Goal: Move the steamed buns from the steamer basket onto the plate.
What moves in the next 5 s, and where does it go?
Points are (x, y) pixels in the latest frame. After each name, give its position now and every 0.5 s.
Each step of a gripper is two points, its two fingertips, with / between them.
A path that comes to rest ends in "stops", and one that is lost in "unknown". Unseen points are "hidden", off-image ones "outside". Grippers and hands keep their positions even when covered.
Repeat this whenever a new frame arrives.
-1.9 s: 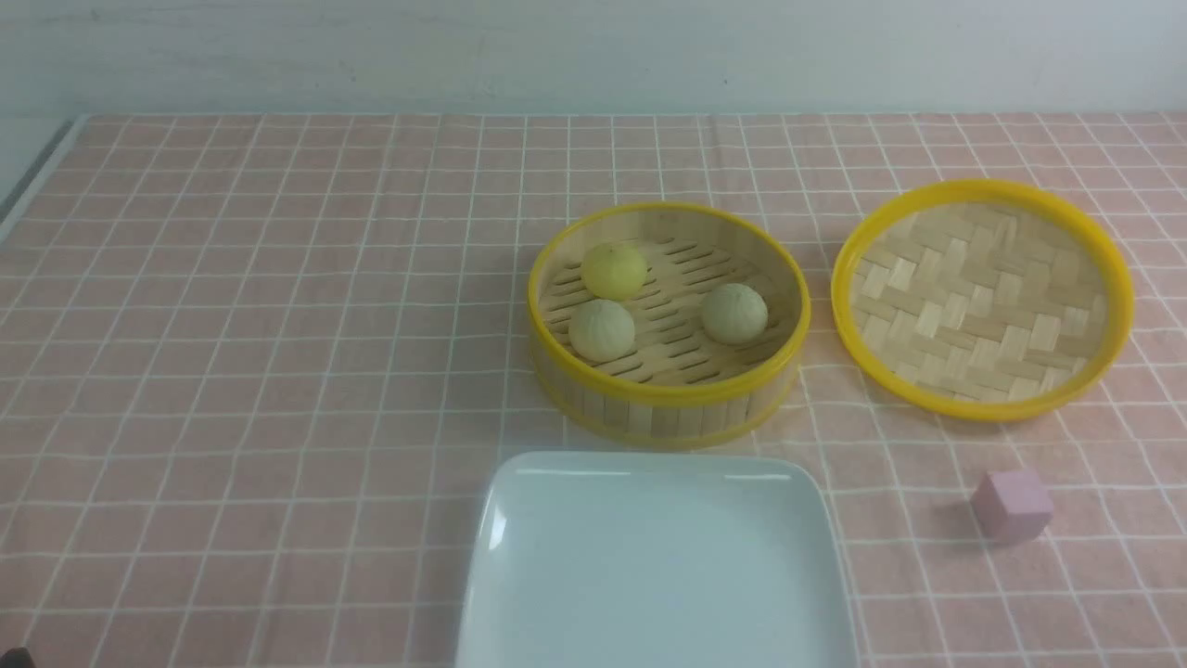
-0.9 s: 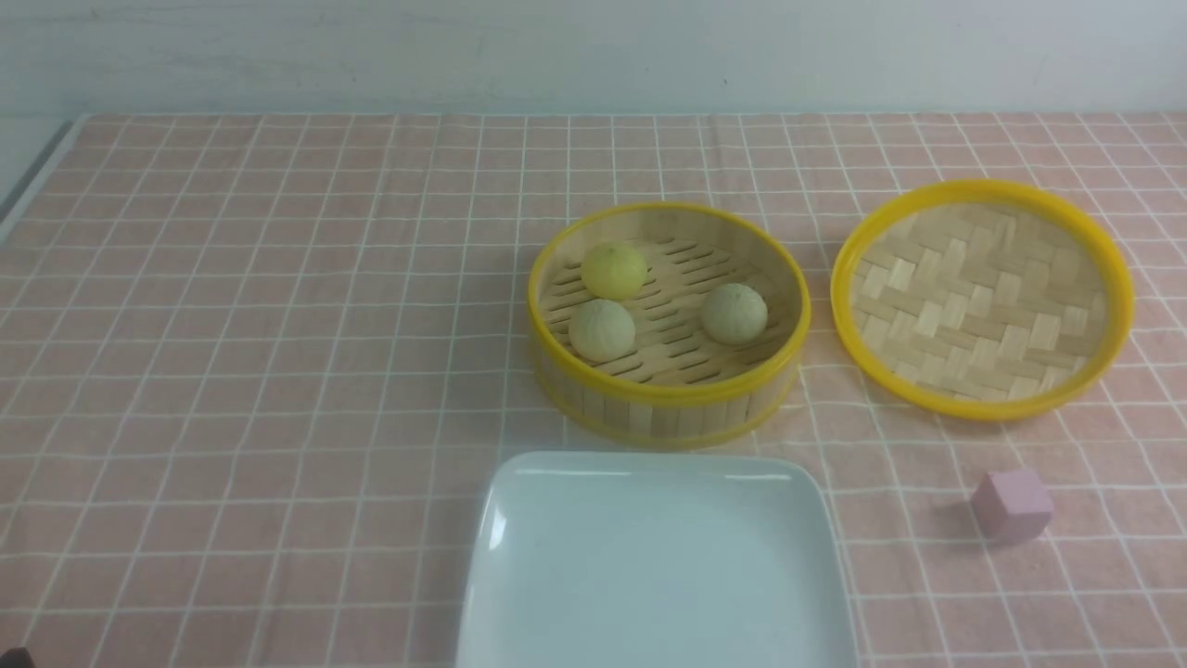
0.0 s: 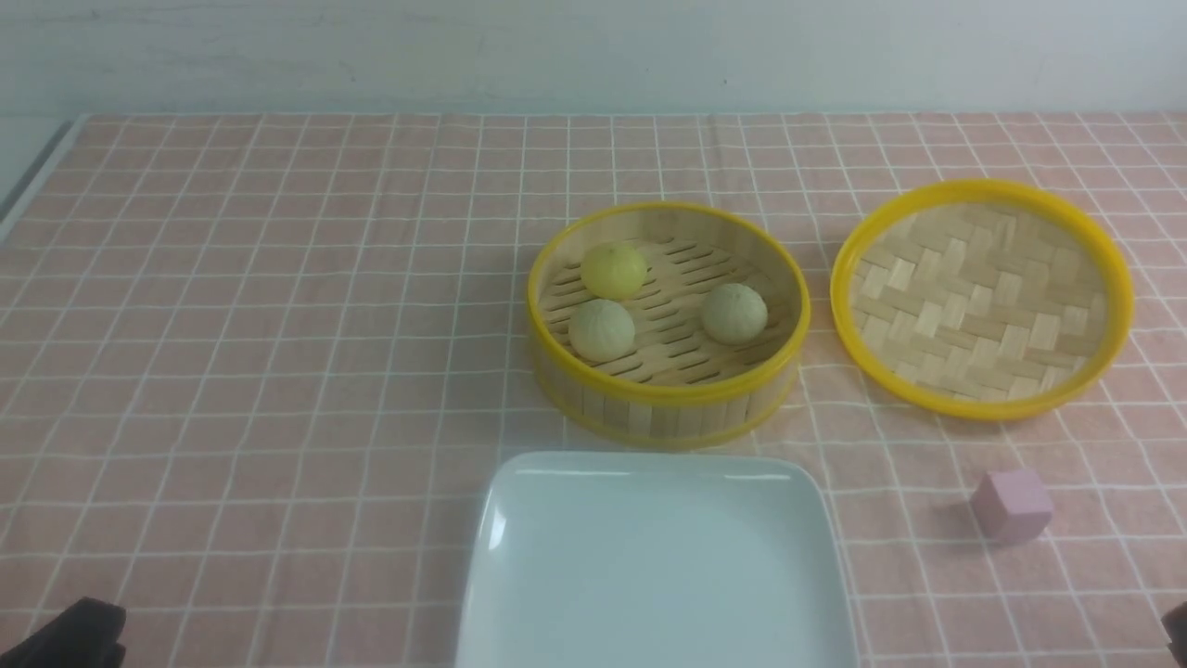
white steamed bun: (735, 314) (735, 314) (735, 314) (735, 314) (735, 314) (747, 312) (764, 460) (752, 563) stops
robot's left gripper: (98, 644)/(100, 612) (102, 617)/(109, 594) outside outside outside outside outside outside outside (256, 549)/(256, 549) (508, 322)/(514, 322)
robot's right gripper: (1178, 620)/(1185, 646) outside (1124, 574)/(1125, 574) (834, 531)/(835, 530) (733, 310)/(767, 298) (714, 301)/(728, 297) (756, 357)/(761, 356) (703, 555)/(739, 536) (909, 465)/(944, 439) outside outside

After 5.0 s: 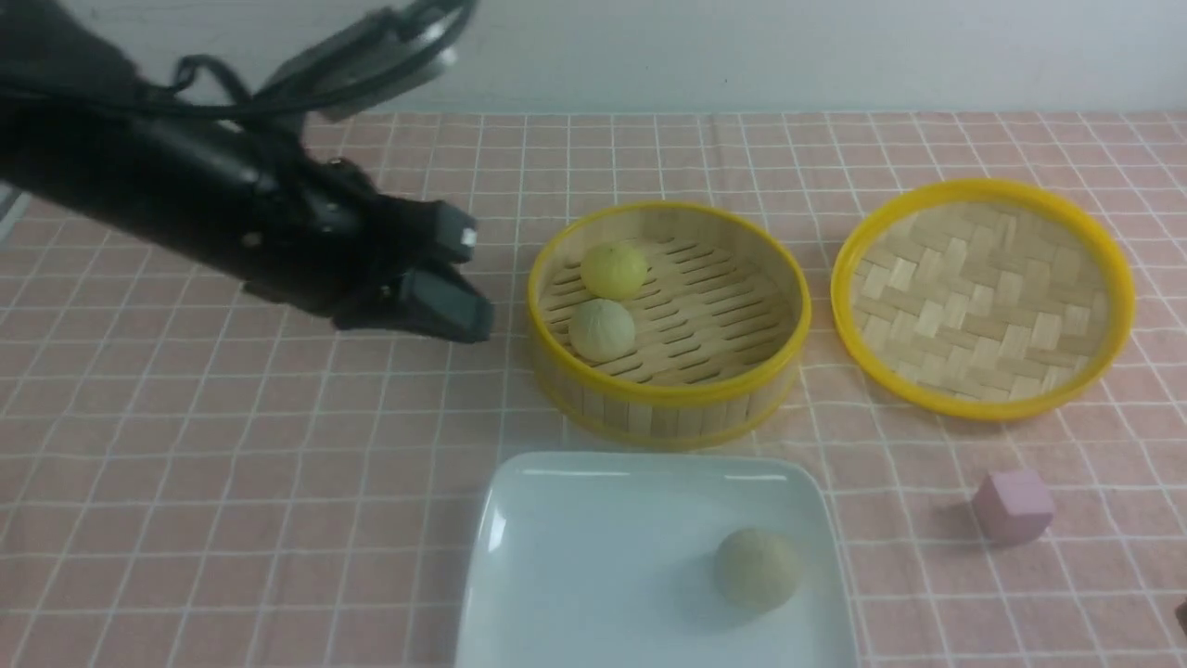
white steamed bun: (601, 330) (601, 330) (605, 332) (560, 318) (644, 507) (663, 558) stops
yellow steamed bun: (614, 271) (614, 271) hidden (614, 271) hidden hidden hidden hidden (621, 269) (656, 261) (592, 180)
robot's left gripper: (486, 327)/(491, 326) (574, 284)/(621, 296) (604, 323)/(609, 324) (565, 226)/(570, 227) (655, 529)/(670, 533) (676, 445)/(738, 453) (654, 253)/(715, 256) (572, 238)/(624, 226) (605, 236)/(654, 225) (604, 259)/(631, 257) (685, 100)/(688, 99)

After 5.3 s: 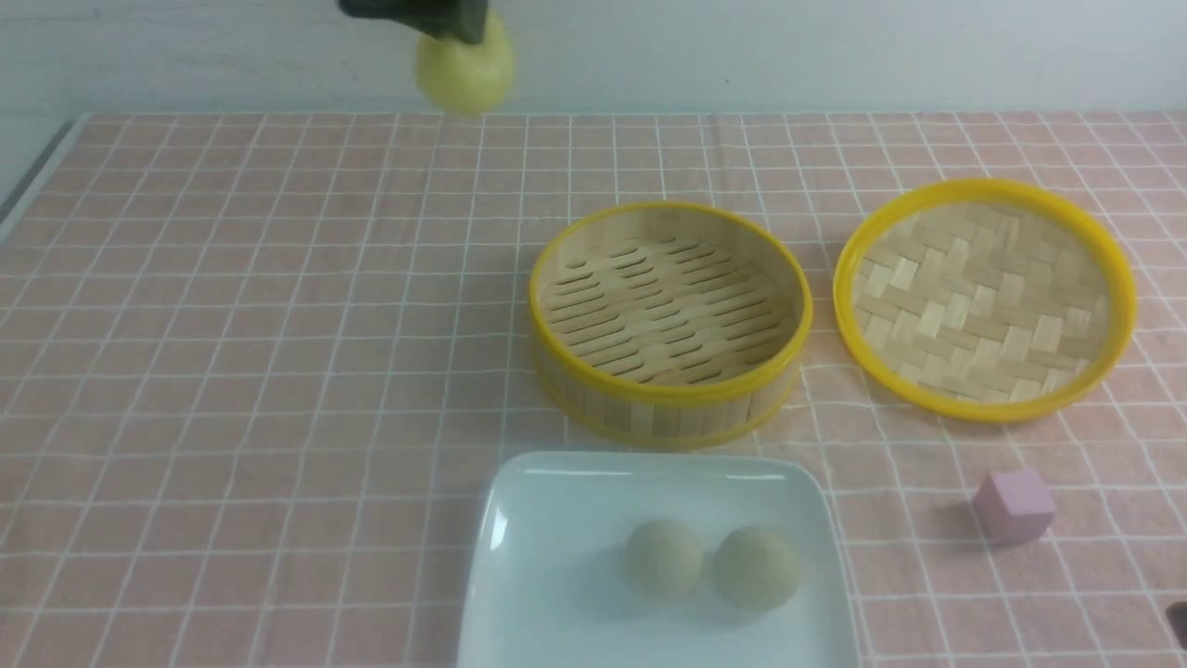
yellow steamed bun: (464, 65) (532, 451) (577, 542) (562, 547) stops
robot's left gripper: (467, 24)/(471, 24) (527, 410)/(530, 411) (569, 520)/(591, 519) (552, 506)/(617, 503) (551, 506)/(617, 503) (547, 502)/(612, 502) (532, 492)/(597, 496) (529, 492)/(594, 496) (518, 466)/(584, 472) (481, 360)/(549, 367) (270, 323)/(271, 323)
robot's right gripper: (1180, 629)/outside (1178, 631)/outside (1173, 635)/outside outside outside outside outside outside outside outside outside

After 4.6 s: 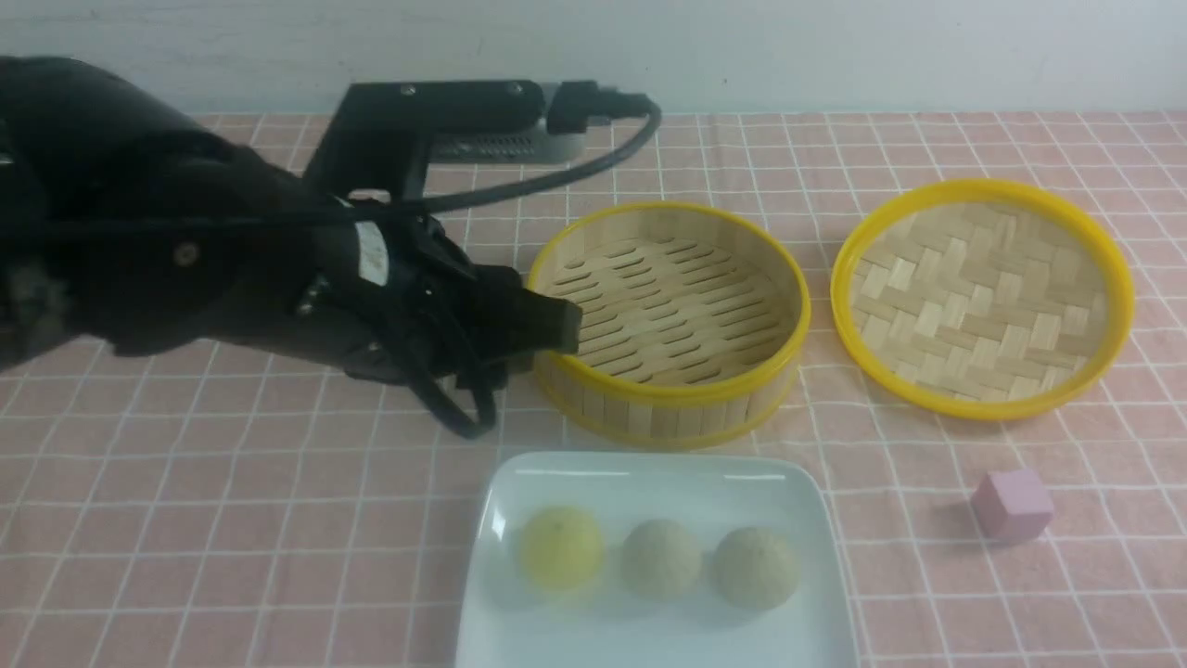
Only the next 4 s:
robot's left gripper: (468, 343)/(526, 348) (226, 357)/(226, 357) (231, 484)/(232, 484) (216, 507)/(219, 508) (128, 588)/(133, 588) (16, 648)/(23, 647) (15, 666)/(26, 666) stops

